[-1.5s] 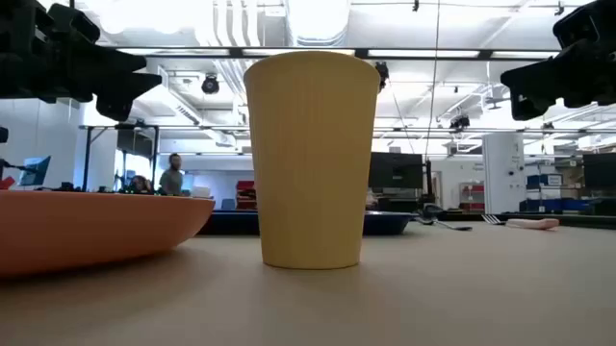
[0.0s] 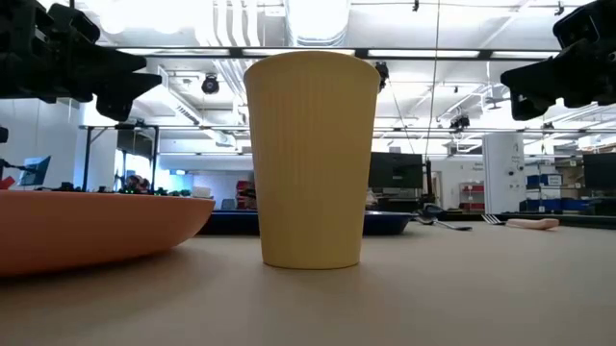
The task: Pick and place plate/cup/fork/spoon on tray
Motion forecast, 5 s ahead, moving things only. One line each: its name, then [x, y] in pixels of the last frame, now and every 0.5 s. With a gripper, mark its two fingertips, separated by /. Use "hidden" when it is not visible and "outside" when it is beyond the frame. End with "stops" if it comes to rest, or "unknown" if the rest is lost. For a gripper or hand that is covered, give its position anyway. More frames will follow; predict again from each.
robot's left gripper: [158, 81]/[144, 66] [158, 81]/[144, 66] [158, 81]/[144, 66] [158, 81]/[144, 66] [158, 81]/[144, 66] [158, 81]/[144, 66] [158, 81]/[144, 66] [158, 81]/[144, 66] [158, 81]/[144, 66] [156, 50]/[141, 28] [158, 47]/[144, 20]
robot's right gripper: [504, 89]/[503, 89] [499, 80]/[499, 80] [491, 78]/[491, 78] [486, 80]/[486, 81] [484, 55]/[484, 55] [480, 14]/[479, 16] [448, 45]/[455, 53] [485, 101]/[497, 103] [473, 118]/[486, 123] [465, 113]/[477, 119] [506, 158]/[520, 159]

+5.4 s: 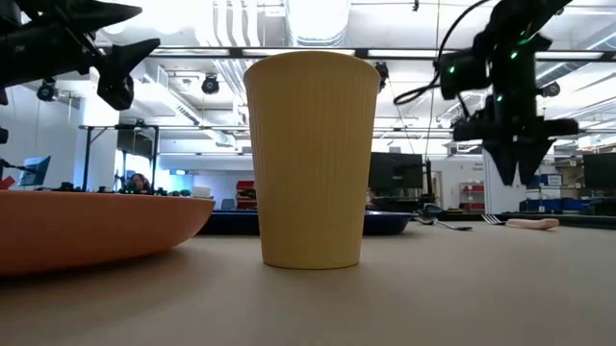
fork with pink handle: [523, 223] [523, 223] [523, 223] [523, 223] [452, 188] [382, 154] hidden hidden hidden hidden hidden
robot's right gripper: [506, 184]/[519, 183] [502, 206]/[514, 204] [498, 222]/[509, 221] [502, 224]/[508, 224] [479, 194]/[479, 194] [376, 119]/[376, 119] [326, 190]/[327, 190] [323, 193]/[323, 193] [317, 222]/[317, 222] [325, 218]/[325, 218] [318, 214]/[325, 216]

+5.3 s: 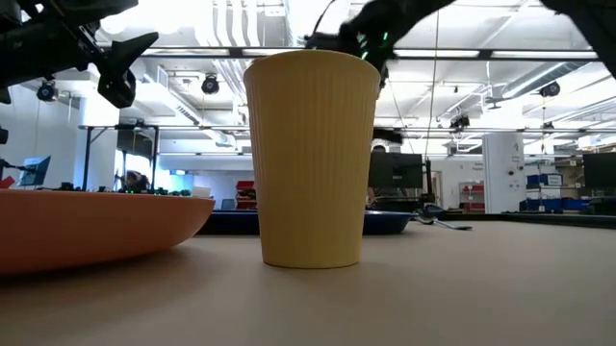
metal spoon: [442, 224] [442, 224] [442, 224] [442, 224] [442, 224] [427, 212] [397, 187] hidden hidden hidden hidden
robot's left gripper: [156, 36]/[139, 7] [156, 36]/[139, 7] [156, 35]/[139, 7] [160, 42]/[145, 15] [163, 47]/[150, 20] [163, 46]/[149, 19] [163, 47]/[150, 20] [165, 60]/[152, 34] [164, 61]/[151, 34] [164, 61]/[150, 34] [158, 82]/[145, 56]
robot's right gripper: [333, 173]/[341, 175] [420, 162]/[428, 161] [435, 206]/[443, 205] [435, 211]/[442, 210] [429, 221]/[437, 220] [436, 228]/[437, 228] [379, 171]/[379, 171] [343, 205]/[344, 205] [347, 214]/[348, 215] [344, 210]/[348, 211] [316, 166]/[319, 166]

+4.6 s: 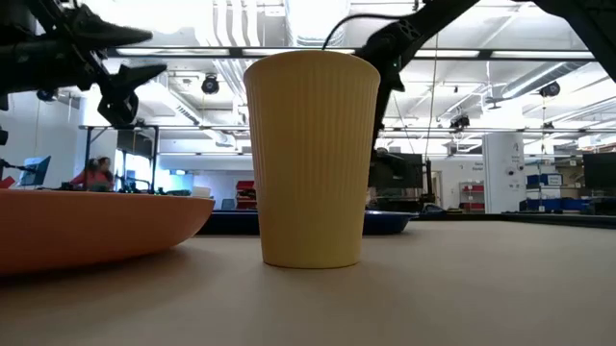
orange plate: [89, 229] [89, 229] [89, 229] [89, 229] [88, 228] [87, 228] [145, 186] [197, 170] [214, 193] [215, 206] [215, 209]
yellow ribbed cup: [312, 157] [312, 157] [312, 157] [312, 157] [312, 157] [312, 157] [362, 155] [425, 174] [457, 200] [446, 201] [445, 201]
robot's left gripper: [164, 69]/[152, 42] [148, 94]/[136, 71] [115, 165]/[101, 135] [115, 168]/[97, 155] [98, 212]/[76, 206] [101, 221]/[99, 220] [168, 124]/[168, 124] [186, 135]/[186, 135] [197, 185]/[197, 185] [205, 197]/[206, 197] [203, 189]/[206, 191]
robot's right gripper: [337, 202]/[340, 203] [309, 153]/[312, 154] [302, 86]/[305, 87] [298, 46]/[300, 48] [296, 43]/[298, 45] [297, 44]/[299, 46] [298, 45]/[300, 47] [298, 42]/[300, 44] [298, 41]/[300, 43] [298, 41]/[300, 43] [303, 44]/[305, 45]

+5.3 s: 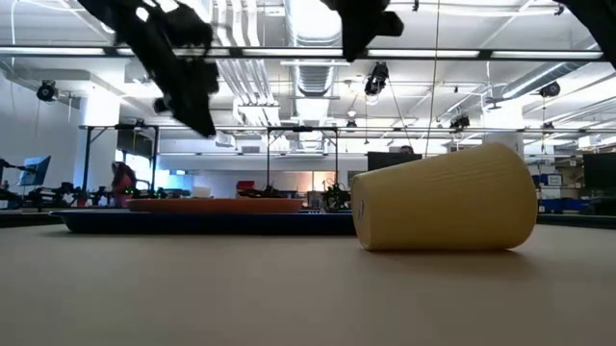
yellow ribbed cup: [448, 201] [461, 200] [466, 199] [472, 198] [461, 199] [434, 201] [393, 204] [375, 201] [368, 194] [358, 161] [323, 123]
robot's left gripper: [209, 131]/[213, 130] [153, 68]/[157, 64] [138, 55]/[142, 50] [143, 57]/[146, 52] [141, 53]/[144, 48] [141, 54]/[144, 49] [142, 54]/[145, 49] [147, 58]/[150, 53] [151, 65]/[154, 60] [150, 63]/[153, 58] [146, 66]/[149, 61]
robot's right gripper: [345, 61]/[347, 62] [358, 55]/[361, 57] [433, 50]/[438, 51] [513, 39]/[522, 40] [519, 93]/[561, 94] [490, 163]/[534, 165] [436, 178]/[474, 183] [404, 173]/[434, 176] [369, 153]/[393, 159] [357, 144]/[359, 144] [302, 73]/[302, 73]

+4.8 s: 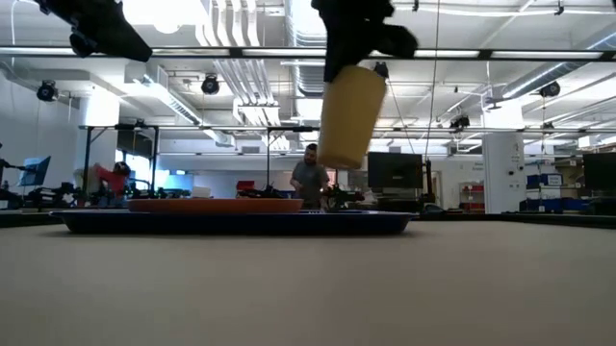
yellow ribbed cup: [350, 117] [281, 131] [295, 143] [310, 155] [306, 169] [296, 176] [298, 192] [298, 192] [292, 191] stops
robot's left gripper: [150, 63]/[153, 58] [130, 75]/[133, 71] [131, 77]/[134, 73] [132, 77]/[135, 73] [132, 77]/[135, 74] [134, 80]/[137, 76] [134, 80]/[137, 76] [134, 80]/[137, 76] [134, 80]/[137, 76] [180, 85]/[182, 80] [256, 110]/[260, 107]
robot's right gripper: [327, 88]/[327, 88] [270, 100]/[270, 100] [303, 102]/[303, 102] [313, 119]/[313, 119] [286, 152]/[286, 152] [280, 148]/[280, 148] [284, 176]/[284, 176] [282, 176]/[283, 176] [271, 168]/[276, 169] [260, 92]/[267, 97] outside

